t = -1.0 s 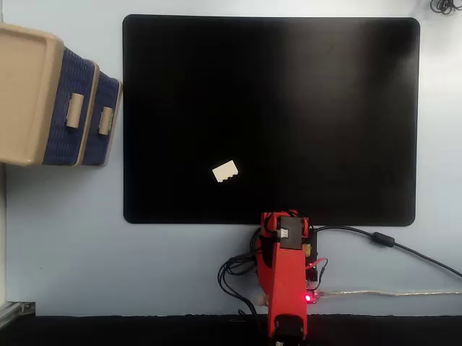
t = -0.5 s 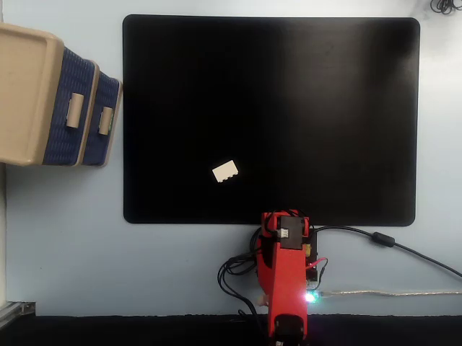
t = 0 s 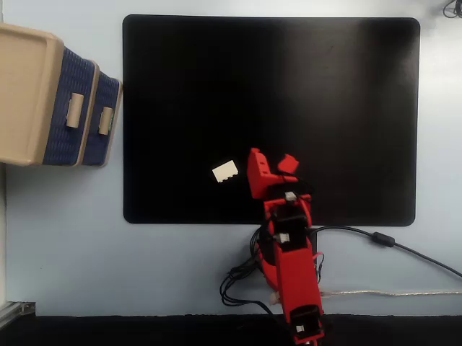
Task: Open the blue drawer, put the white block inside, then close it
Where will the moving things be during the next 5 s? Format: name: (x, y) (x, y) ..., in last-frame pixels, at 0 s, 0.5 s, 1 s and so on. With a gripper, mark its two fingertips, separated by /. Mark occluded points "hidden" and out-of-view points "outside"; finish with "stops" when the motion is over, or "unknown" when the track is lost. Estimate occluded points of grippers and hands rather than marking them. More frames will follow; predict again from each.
white block: (225, 171) (225, 171) (225, 171) (225, 171) (226, 171) (226, 172) (227, 172) (227, 172) (227, 172) (211, 153) (196, 134)
blue drawer with beige handle: (100, 119) (100, 119) (100, 119) (100, 119) (104, 119) (109, 120) (115, 121) stops
red robot gripper: (254, 150)/(289, 157) (156, 113)/(171, 120) (122, 119)/(136, 125) (105, 124)/(119, 129) (112, 128)/(123, 132) (134, 135)/(144, 139) (156, 142)/(165, 147) (223, 176)/(250, 167) (222, 177)/(240, 167) (204, 157)/(222, 149) (186, 138)/(203, 132)

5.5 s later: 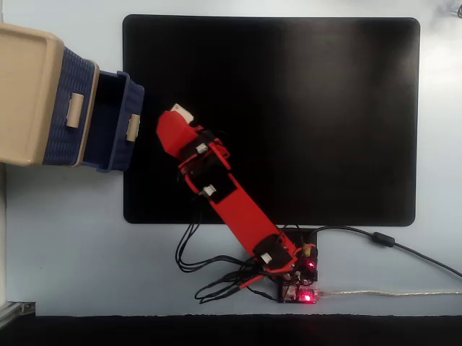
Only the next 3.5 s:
white block: (180, 115) (123, 112) (110, 115) (108, 118) hidden hidden hidden hidden
blue drawer with beige handle: (115, 121) (115, 121) (115, 121) (115, 121) (100, 119) stops
red robot gripper: (168, 119)/(185, 114) (111, 117)/(128, 111) (114, 121)/(127, 118) (133, 128)/(139, 126) (97, 121)/(105, 121) (197, 110)/(204, 113) (255, 189)/(263, 191) (278, 223)/(285, 224)

